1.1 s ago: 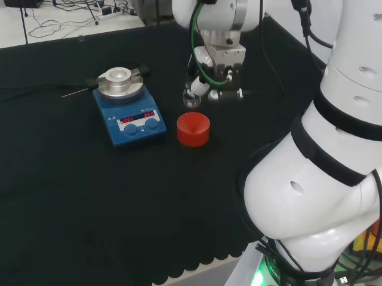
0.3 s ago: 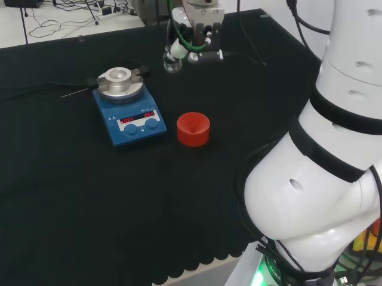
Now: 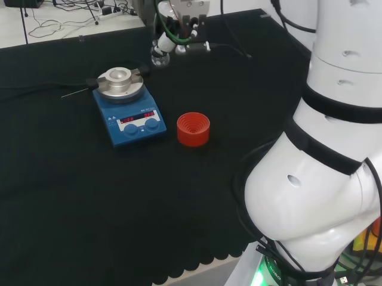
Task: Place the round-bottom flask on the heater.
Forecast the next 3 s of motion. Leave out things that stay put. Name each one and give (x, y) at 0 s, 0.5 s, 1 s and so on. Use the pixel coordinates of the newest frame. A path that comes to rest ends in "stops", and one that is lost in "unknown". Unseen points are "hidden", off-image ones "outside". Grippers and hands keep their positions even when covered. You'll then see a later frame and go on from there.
clear round-bottom glass flask: (160, 56) (140, 54) (126, 57) (121, 63) (119, 69) stops
robot's hand: (160, 49) (139, 46) (125, 50) (119, 57) (118, 62) (119, 65) (108, 59)

